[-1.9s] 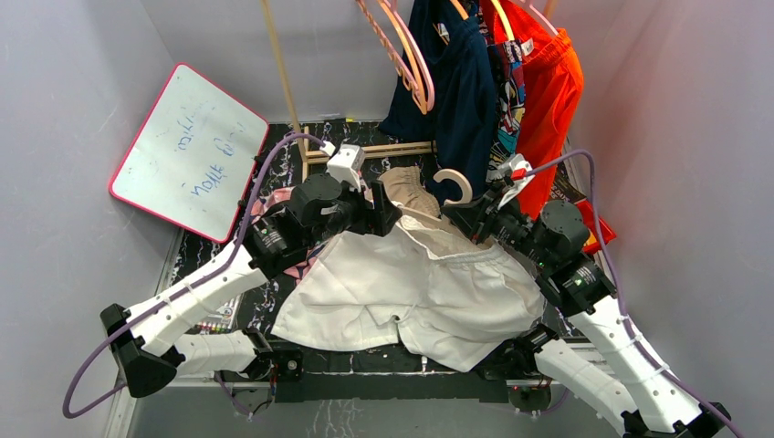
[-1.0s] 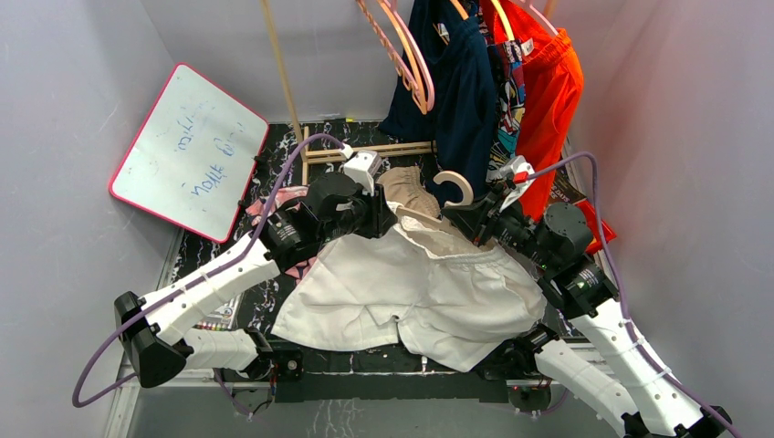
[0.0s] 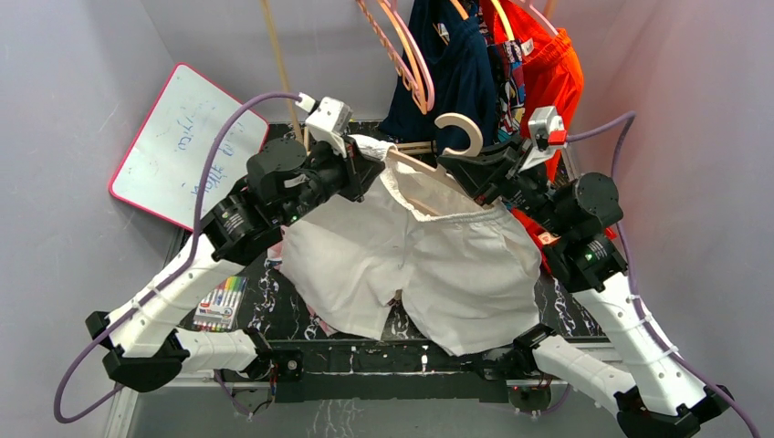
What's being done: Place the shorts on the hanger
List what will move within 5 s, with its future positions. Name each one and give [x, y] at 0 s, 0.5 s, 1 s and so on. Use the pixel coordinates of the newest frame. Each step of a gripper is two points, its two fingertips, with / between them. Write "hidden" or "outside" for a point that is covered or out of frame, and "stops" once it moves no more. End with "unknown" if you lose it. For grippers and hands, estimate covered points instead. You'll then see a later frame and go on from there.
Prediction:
white shorts: [414, 254] [415, 260] [416, 258] [417, 257] [424, 267] [434, 283] [438, 290] stops
beige wooden hanger: [445, 178] [443, 192] [435, 194] [441, 190] [448, 206] [453, 235] [454, 248] stops
robot's left gripper: [383, 163]/[385, 164] [377, 174]/[379, 175] [378, 150]/[380, 151] [388, 168]/[390, 169] [346, 160]/[381, 180] [316, 186]/[345, 228] [394, 215]/[395, 258] [406, 234]/[404, 262] [399, 231]/[396, 274] [397, 235]/[395, 275] [406, 246]/[405, 256]
robot's right gripper: [440, 154]/[441, 152] [437, 174]/[438, 172] [431, 174]/[431, 173] [439, 170]/[441, 169] [445, 171]/[446, 170] [457, 212]/[458, 210] [452, 227]/[452, 224] stops

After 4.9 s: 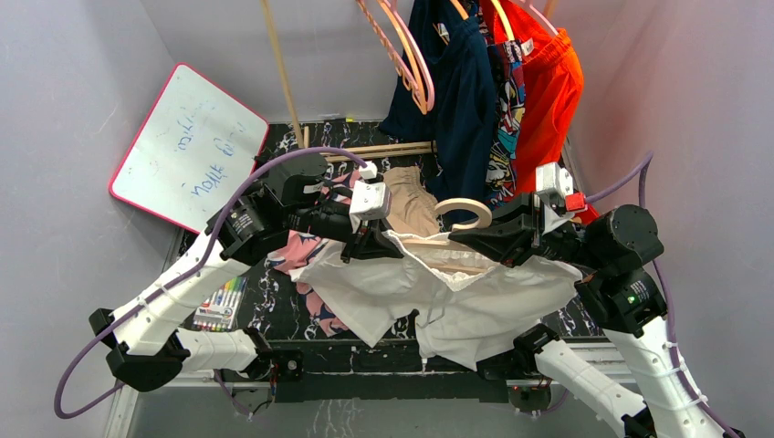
white shorts: [438, 290] [431, 288] [424, 286] [418, 283] [417, 283] [418, 282] [420, 284] [426, 288] [429, 290] [431, 291] [424, 245]
beige wooden hanger: [451, 248] [442, 245] [426, 243] [409, 242] [410, 241] [410, 240] [416, 242] [429, 245] [439, 246] [441, 245] [444, 176]
robot's left gripper: [405, 250]/[405, 254] [400, 247]/[400, 252] [368, 249]/[369, 254] [363, 252]/[364, 257] [363, 251]/[364, 256] [363, 250]/[364, 256] [370, 249]/[371, 255] [388, 254]/[388, 259] [395, 248]/[395, 253] [399, 235]/[399, 262] [319, 185]/[346, 237]
robot's right gripper: [447, 230]/[447, 227] [449, 241]/[455, 210] [487, 238]/[505, 209] [483, 229]/[495, 209] [471, 223]/[472, 220] [463, 221]/[463, 221] [447, 246]/[452, 214] [437, 250]/[436, 222] [434, 243]/[434, 230] [435, 230]/[435, 229] [443, 136]/[444, 136]

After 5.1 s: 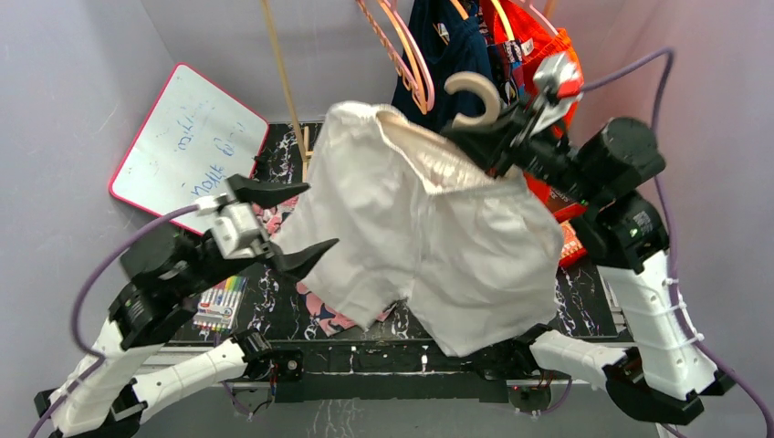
white shorts: [421, 226] [438, 200] [441, 205] [444, 235] [461, 262] [453, 269] [442, 267] [438, 269] stops
beige wooden hanger: [445, 149] [442, 121] [452, 135] [440, 172] [465, 225] [446, 231] [428, 223] [425, 225] [428, 229] stops
robot's left gripper: [312, 185]/[341, 235] [286, 190]/[322, 231] [279, 187]/[319, 221] [259, 180]/[306, 202] [274, 151]/[320, 188] [345, 199]/[361, 255] [340, 196]/[359, 251] [390, 193]/[395, 247] [411, 220]/[411, 247] [416, 232]/[416, 236] [412, 234]/[412, 237]
robot's right gripper: [445, 126]/[445, 126] [445, 104]/[445, 104] [459, 108]/[460, 108] [461, 119]/[461, 119] [444, 176]/[444, 175] [455, 217]/[455, 216] [450, 212]/[450, 212] [422, 210]/[422, 209] [425, 213]/[425, 213] [426, 218]/[426, 218] [439, 232]/[442, 213]

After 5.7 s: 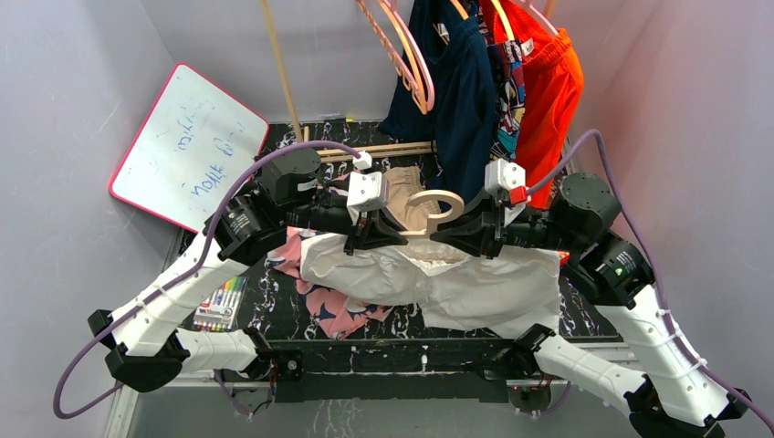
white shorts: [437, 273] [436, 275] [429, 252] [415, 211] [378, 172] [366, 145] [415, 155] [460, 206] [473, 237] [455, 216] [440, 193]
beige wooden hanger: [428, 237] [427, 239] [421, 203] [411, 139] [378, 88] [363, 60] [425, 90] [478, 136] [489, 151] [466, 120] [457, 94]
robot's left gripper: [410, 238]/[409, 241] [412, 239]/[412, 243] [392, 188]/[401, 241] [214, 149]/[272, 172] [244, 181]/[294, 196] [265, 206]/[309, 221] [267, 210]/[310, 224] [262, 205]/[306, 220] [265, 205]/[308, 222] [259, 211]/[302, 227] [260, 211]/[303, 227]
robot's right gripper: [427, 233]/[428, 227] [422, 232]/[422, 232] [427, 211]/[427, 211] [410, 122]/[410, 122] [376, 73]/[376, 73] [361, 42]/[361, 42] [431, 73]/[431, 73] [488, 146]/[488, 146] [496, 141]/[496, 141] [462, 110]/[462, 110] [448, 73]/[448, 73]

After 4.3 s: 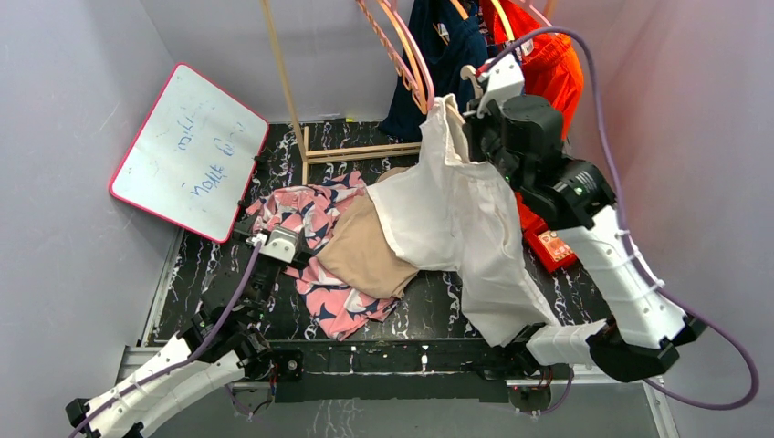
white shorts: [460, 223] [445, 204] [430, 172] [423, 163] [416, 155] [420, 143] [419, 127] [411, 109] [402, 97] [394, 89] [402, 104]
beige wooden hanger: [468, 128] [461, 104] [451, 77] [431, 76] [411, 77] [428, 64] [435, 50] [427, 35] [421, 27] [418, 24] [426, 49]
pink hanger: [394, 42] [394, 42] [390, 40] [361, 45] [330, 50] stops
orange hanger: [399, 48] [399, 48] [401, 46] [368, 49] [333, 52] [312, 52] [305, 50] [311, 47] stops
robot's right gripper: [469, 124]/[469, 124] [461, 96]/[461, 96] [445, 66]/[445, 66] [435, 62]/[435, 62] [406, 65]/[406, 65] [430, 54]/[430, 54] [432, 30]/[432, 30] [426, 20]/[426, 20] [427, 10]/[427, 10] [419, 10]/[419, 10] [418, 17]/[418, 17]

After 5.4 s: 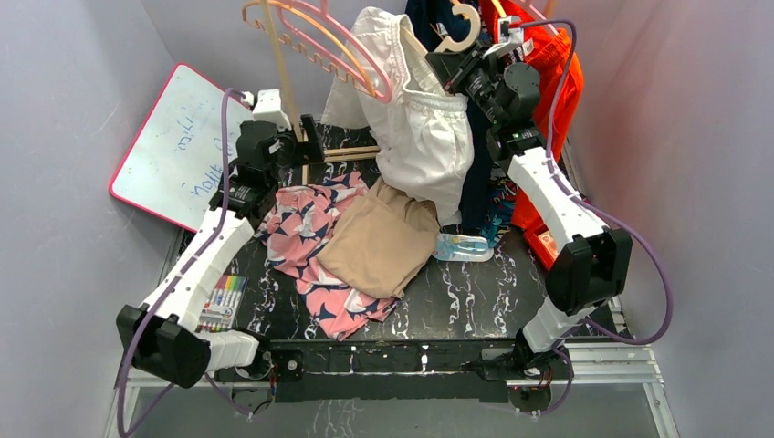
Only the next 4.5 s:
beige wooden hanger: [432, 68] [429, 79] [428, 81] [428, 80] [428, 78] [431, 77] [432, 85] [430, 69] [422, 53] [418, 42]
pink hanger: [331, 46] [333, 45] [335, 45] [333, 45] [329, 46] [327, 49] [337, 58] [337, 72] stops
orange hanger: [310, 42] [309, 44] [311, 47] [311, 49] [309, 51] [298, 55] [305, 66] [306, 88] stops
navy shorts: [450, 102] [450, 102] [450, 102] [450, 102] [450, 102] [450, 102] [455, 107] [457, 110] stops
pink patterned shorts: [322, 252] [322, 252] [322, 252] [322, 252] [322, 252] [322, 252] [322, 252] [332, 262] [337, 267] [337, 267]
robot's left gripper: [281, 141]/[320, 137] [269, 155]/[298, 143] [274, 130]/[304, 124] [286, 122]/[305, 121] [295, 113]/[303, 113] [296, 116]/[302, 117] [302, 133]/[308, 133] [305, 151]/[311, 151] stops
robot's right gripper: [431, 53]/[431, 53] [429, 66]/[429, 66] [426, 71]/[426, 71] [427, 67]/[427, 67] [427, 67]/[427, 67] [431, 64]/[431, 64] [430, 76]/[430, 76] [429, 60]/[429, 60] [421, 37]/[421, 37] [419, 25]/[419, 25]

